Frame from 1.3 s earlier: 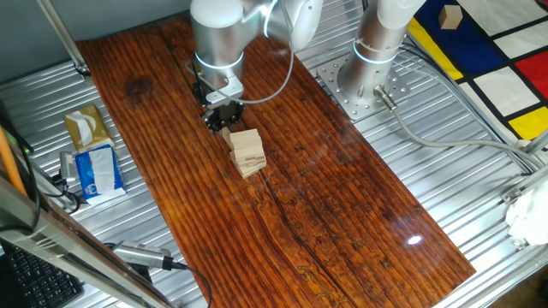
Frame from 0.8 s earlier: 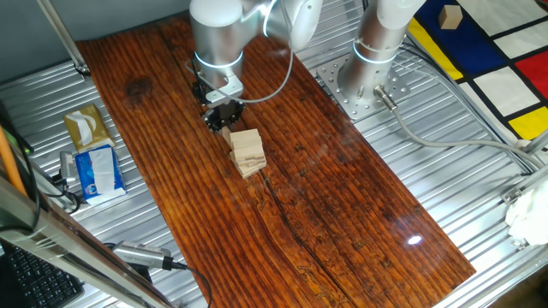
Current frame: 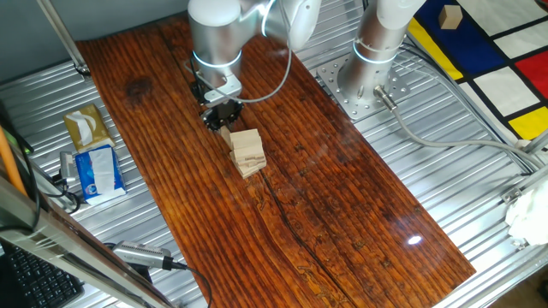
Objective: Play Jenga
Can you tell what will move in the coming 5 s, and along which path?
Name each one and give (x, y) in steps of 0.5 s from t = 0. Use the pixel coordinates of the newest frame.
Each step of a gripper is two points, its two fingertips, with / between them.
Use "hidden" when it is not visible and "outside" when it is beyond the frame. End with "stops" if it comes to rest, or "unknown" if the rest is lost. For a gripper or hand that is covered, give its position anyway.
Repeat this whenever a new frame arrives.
wooden Jenga block: (230, 139) (228, 138) (227, 138) (224, 136) (220, 135) (212, 131) (207, 127) (205, 125) (200, 127) (193, 132) (186, 137)
gripper: (226, 129)/(220, 132) (225, 128)/(219, 131) (224, 128)/(218, 131) (222, 127)/(215, 130) (217, 126)/(211, 129) (208, 122)/(202, 126) (207, 118)/(200, 121) (205, 116)/(197, 118) (202, 116)/(194, 118) (203, 115)/(189, 118) (203, 114)/(189, 115)

